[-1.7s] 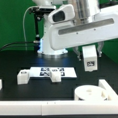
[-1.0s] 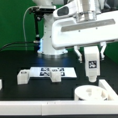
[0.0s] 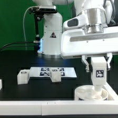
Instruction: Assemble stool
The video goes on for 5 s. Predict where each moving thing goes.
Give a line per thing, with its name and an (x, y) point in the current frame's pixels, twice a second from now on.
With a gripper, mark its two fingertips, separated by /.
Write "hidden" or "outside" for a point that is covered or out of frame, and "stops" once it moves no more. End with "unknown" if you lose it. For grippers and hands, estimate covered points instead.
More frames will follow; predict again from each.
white stool leg: (99, 73) (98, 75) (97, 78) (97, 80) (99, 82) (100, 84) (101, 84) (101, 84) (101, 84) (102, 84) (103, 84)
gripper: (92, 71)/(104, 70) (85, 78)/(97, 77) (88, 78)/(100, 77) (91, 79)/(103, 78) (93, 82)/(104, 81) (93, 84)/(105, 83) (88, 85)/(110, 83) (91, 83)/(114, 80) (87, 83)/(111, 80) (93, 80)/(116, 79) (97, 80)/(110, 79)

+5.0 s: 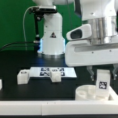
white stool leg: (103, 84) (104, 84) (105, 84) (106, 84) stops
gripper: (97, 80)/(110, 79) (101, 78)/(112, 80) (103, 78)/(110, 80) (106, 77)/(113, 81) (103, 73)/outside (99, 73)/outside (99, 75)/outside (99, 76)/(111, 71) (105, 79)/(105, 73) (108, 85)/(105, 79) (105, 84)/(107, 81)

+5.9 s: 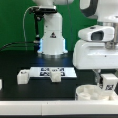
white stool leg: (107, 86) (104, 85) (102, 85) (101, 84) (101, 84) (101, 85) (101, 85) (101, 85) (101, 85) (100, 85) (100, 86)
gripper: (101, 83)/(112, 83) (99, 82)/(111, 84) (100, 81)/(108, 85) (101, 80)/(107, 85) (96, 71)/(117, 75) (94, 72)/(117, 73) (94, 71)/(114, 68) (96, 76)/(106, 70) (100, 80)/(99, 73) (102, 85)/(99, 78) (99, 83)/(100, 80)

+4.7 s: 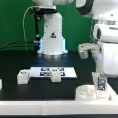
white stool leg: (100, 86) (100, 86) (101, 86) (103, 86) (104, 86) (105, 87) stops
gripper: (101, 84)/(99, 79) (97, 83)/(102, 80) (94, 83)/(105, 82) (97, 82)/(109, 83) (99, 81)/(109, 84) (107, 81)/(111, 85) (107, 80)/(113, 87) (102, 75)/outside (99, 73)/outside (99, 75)/outside (107, 77)/(117, 73)

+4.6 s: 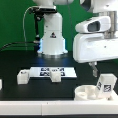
white stool leg: (105, 87) (105, 87) (105, 87) (105, 87) (105, 88) (103, 88) (100, 89) (92, 89) (89, 88) (85, 88) (82, 87)
gripper: (99, 76)/outside (110, 79)/(116, 73) (109, 82)/(105, 75) (103, 85)/(100, 79) (101, 84)/(102, 80) (95, 83)/(104, 80) (93, 83)/(104, 82) (87, 81)/(99, 83) (84, 81)/(94, 84) (83, 79)/(90, 83) (79, 72)/(93, 79)

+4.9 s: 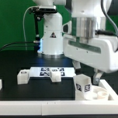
white stool leg: (55, 75) (55, 75) (55, 75) (55, 75) (55, 75) (55, 75) (55, 75) (55, 75) (56, 74) (61, 73) (65, 73)
gripper: (79, 75)/(93, 81) (79, 73)/(94, 79) (68, 65)/(88, 68) (64, 68)/(86, 69) (58, 69)/(78, 68) (52, 72)/(70, 70) (49, 74)/(66, 73) (46, 77)/(62, 76) (50, 77)/(58, 76) (59, 75)/(66, 74) (64, 76)/(67, 73)

